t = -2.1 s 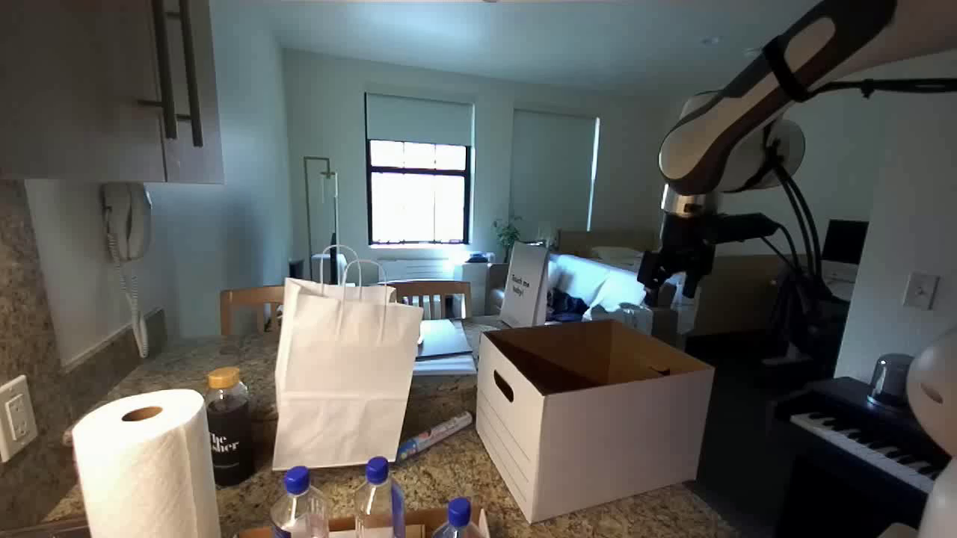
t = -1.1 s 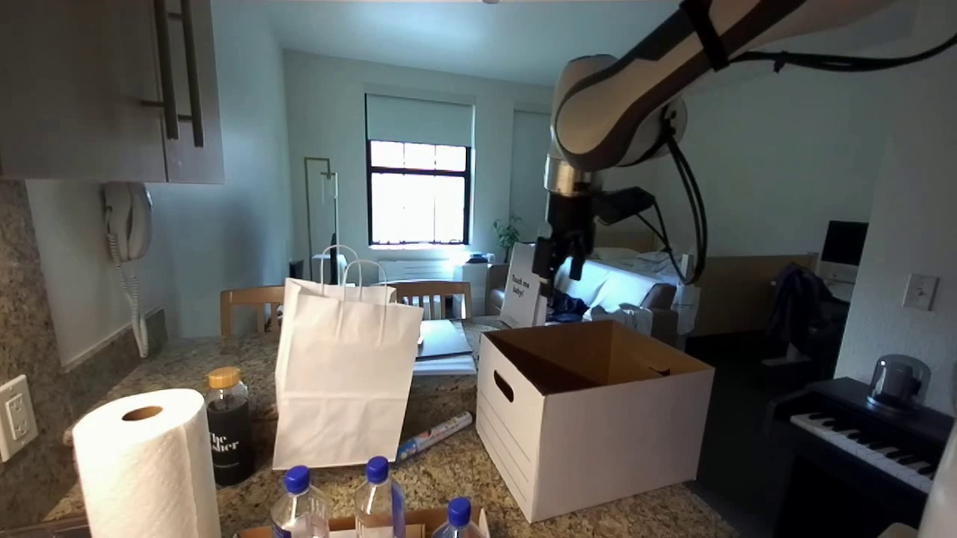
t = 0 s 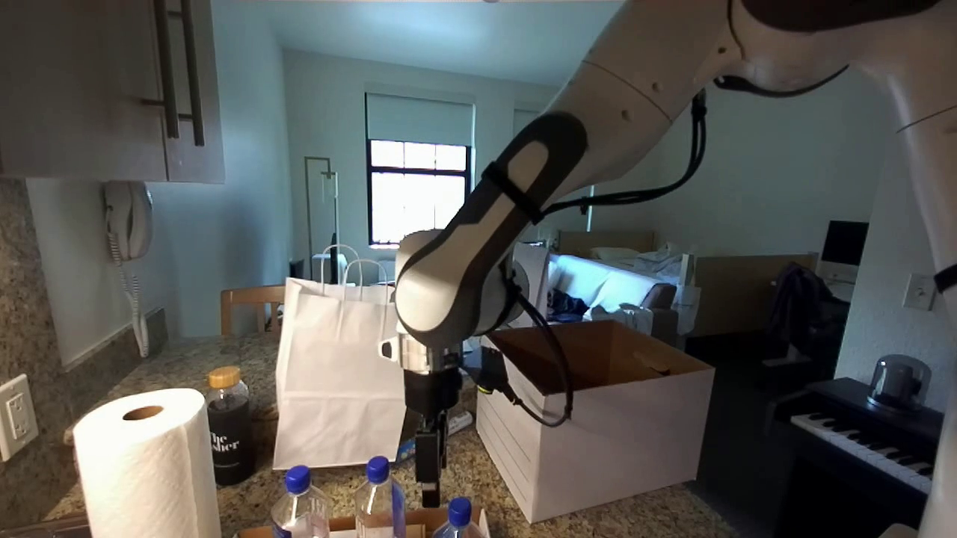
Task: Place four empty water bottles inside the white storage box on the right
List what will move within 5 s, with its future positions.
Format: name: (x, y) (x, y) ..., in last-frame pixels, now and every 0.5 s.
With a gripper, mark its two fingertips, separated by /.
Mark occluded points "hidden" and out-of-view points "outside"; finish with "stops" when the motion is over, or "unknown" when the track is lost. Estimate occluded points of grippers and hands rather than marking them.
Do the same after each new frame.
clear blue-capped water bottle: (459, 525) (464, 523) (469, 522) (471, 522) (471, 522) (473, 520) (478, 517) (482, 520) (473, 522) stops
gripper: (440, 467)/(432, 502) (452, 503)/outside (450, 512)/(445, 536) (447, 514)/(443, 534) (449, 484)/(440, 520) (467, 481)/(459, 517) (467, 500)/(463, 520) (466, 501)/(463, 517) (469, 493)/(463, 528) (469, 500)/(464, 529) (471, 499)/(469, 515)

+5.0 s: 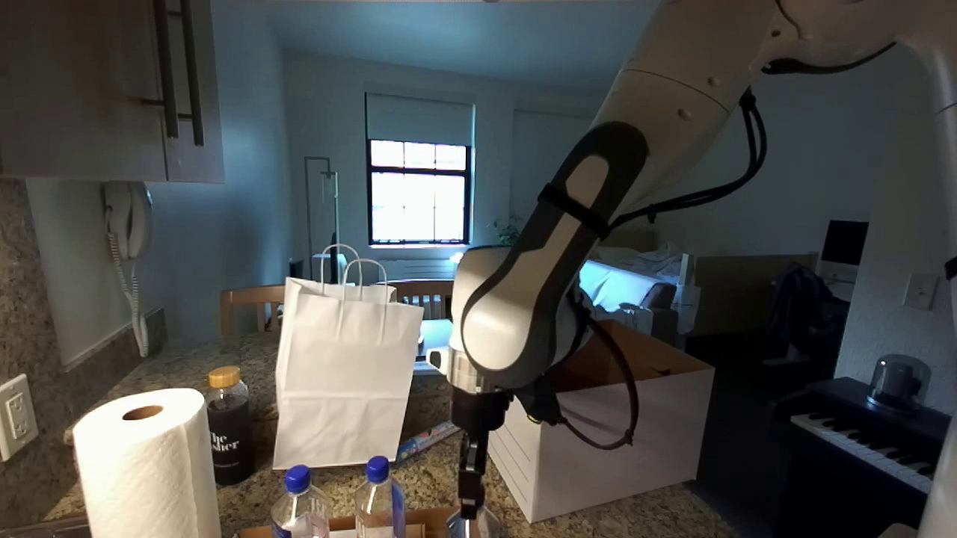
clear blue-capped water bottle: (473, 522) (464, 496) (483, 369) (527, 330) (575, 305) (610, 294) (598, 329) (597, 346) (600, 355) (597, 362) (595, 369)
gripper: (471, 499)/(469, 515) (463, 450)/(461, 467) (486, 323)/(479, 335) (544, 211)/(533, 212) (624, 210)/(613, 209) (623, 266)/(612, 266) (601, 301)/(591, 302) (602, 321)/(593, 323) (604, 327)/(595, 329) (600, 333)/(591, 335) (600, 343)/(590, 345)

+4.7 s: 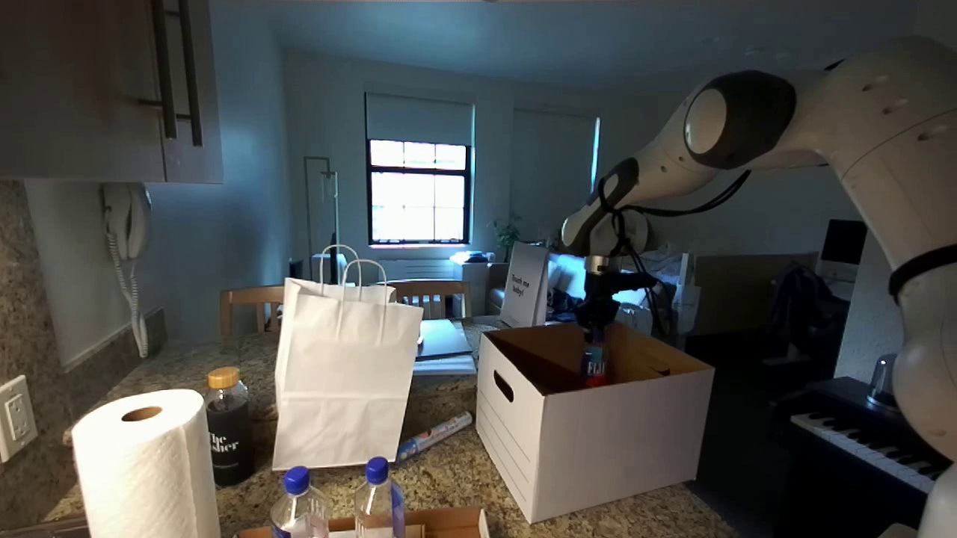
clear blue-capped water bottle: (595, 366) (594, 372) (594, 377) (594, 378) (595, 380) (596, 383) stops
gripper: (599, 339)/(590, 341) (601, 345)/(590, 347) (599, 349)/(589, 351) (599, 352)/(589, 354) (601, 352)/(590, 354) (604, 351)/(587, 354) (606, 350)/(586, 353) (609, 343)/(582, 347) (610, 312)/(583, 314) (572, 285)/(547, 289) (483, 300)/(463, 320)

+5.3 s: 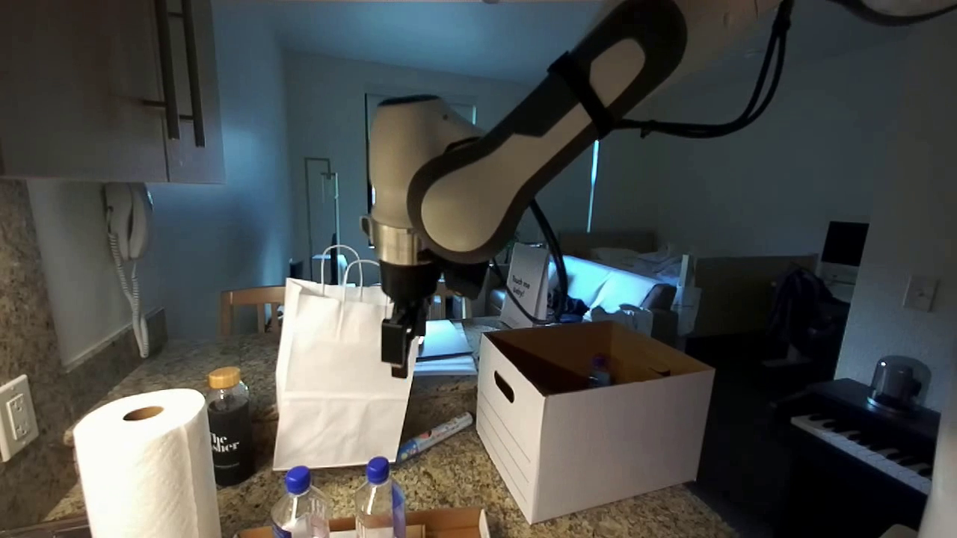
clear blue-capped water bottle: (380, 508) (380, 508) (380, 508) (380, 508) (380, 508) (384, 506) (388, 500) (394, 474) (408, 419) (429, 357) (461, 313)
gripper: (420, 333)/(402, 370) (403, 357)/(384, 398) (409, 418)/(393, 459) (384, 434)/(369, 473) (381, 454)/(365, 490) (378, 466)/(370, 483) (383, 463)/(377, 477) (391, 437)/(387, 451) (393, 369)/(389, 382) (414, 316)/(411, 329) (449, 272)/(447, 283)

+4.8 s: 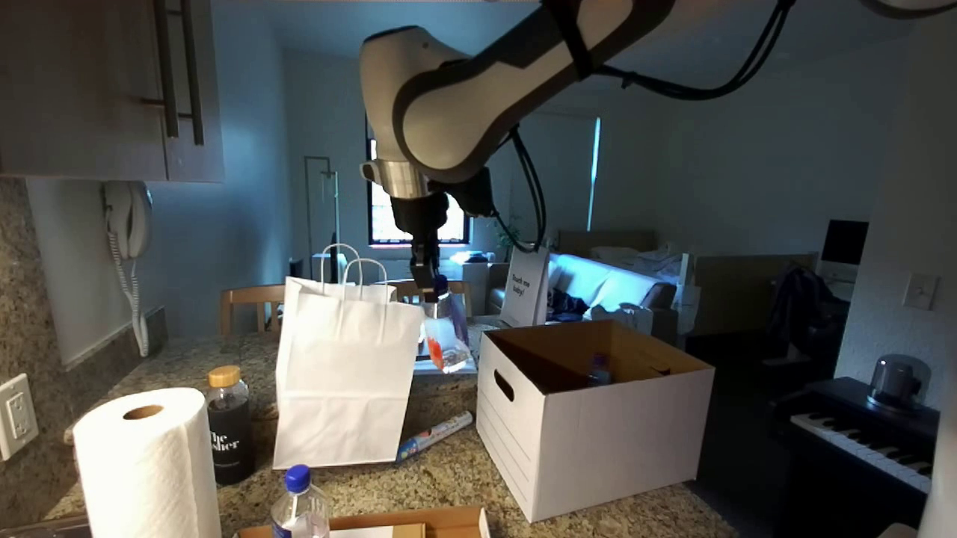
clear blue-capped water bottle: (446, 329) (485, 290) (530, 273) (560, 276) (568, 291) (569, 303) (578, 305) (581, 314) (576, 338) (577, 357) (577, 366)
gripper: (434, 289)/(432, 301) (475, 249)/(473, 260) (526, 230)/(525, 239) (563, 237)/(563, 243) (566, 256)/(567, 261) (563, 267)/(564, 271) (567, 270)/(567, 274) (588, 283)/(585, 287) (574, 307)/(572, 312) (575, 325)/(573, 330) (573, 332)/(570, 337)

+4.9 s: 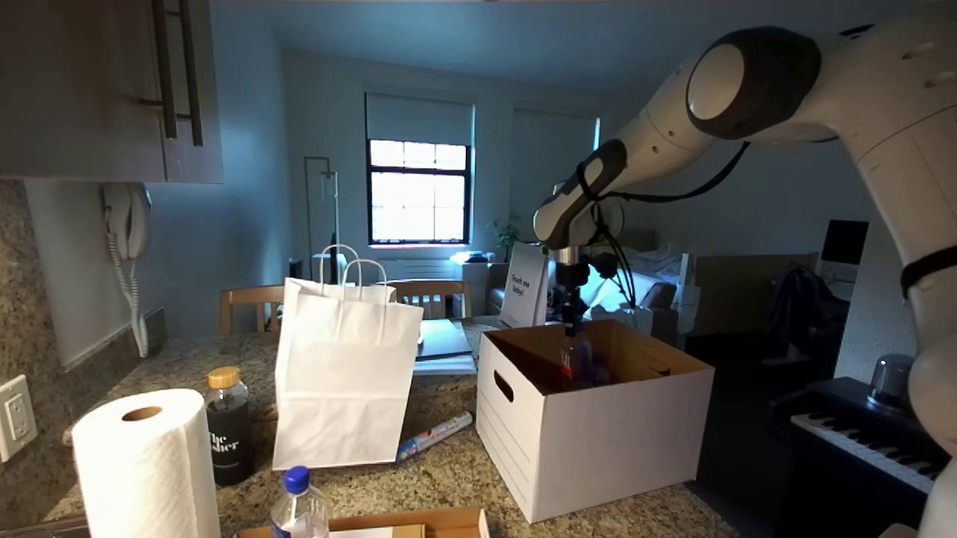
clear blue-capped water bottle: (577, 365) (576, 374) (575, 384) (574, 392) stops
gripper: (573, 330)/(571, 335) (566, 348)/(564, 353) (566, 353)/(563, 359) (571, 359)/(568, 364) (572, 361)/(569, 366) (571, 360)/(568, 367) (583, 345)/(571, 357) (591, 284)/(573, 295) (561, 247)/(540, 255) (488, 271)/(468, 280) (438, 326)/(418, 344)

